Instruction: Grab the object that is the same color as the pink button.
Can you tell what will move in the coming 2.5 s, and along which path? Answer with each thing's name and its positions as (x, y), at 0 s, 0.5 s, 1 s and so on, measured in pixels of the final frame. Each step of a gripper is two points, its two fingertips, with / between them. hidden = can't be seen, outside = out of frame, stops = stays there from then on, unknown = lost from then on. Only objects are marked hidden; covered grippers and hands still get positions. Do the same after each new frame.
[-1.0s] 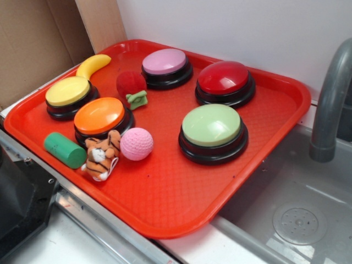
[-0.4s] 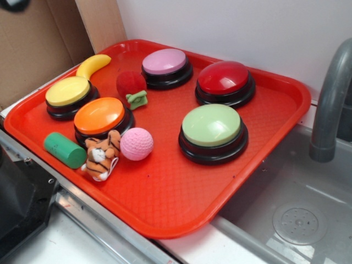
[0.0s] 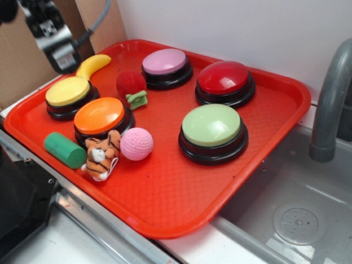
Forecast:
pink crocheted ball: (136, 144) (136, 144) (136, 144) (131, 129) (121, 104) (114, 85)
robot's right gripper: (60, 46)/(73, 70) (115, 99)/(123, 128) (141, 128)/(145, 161) (144, 140)/(146, 162) (137, 127)/(143, 141) (112, 65)/(126, 71)

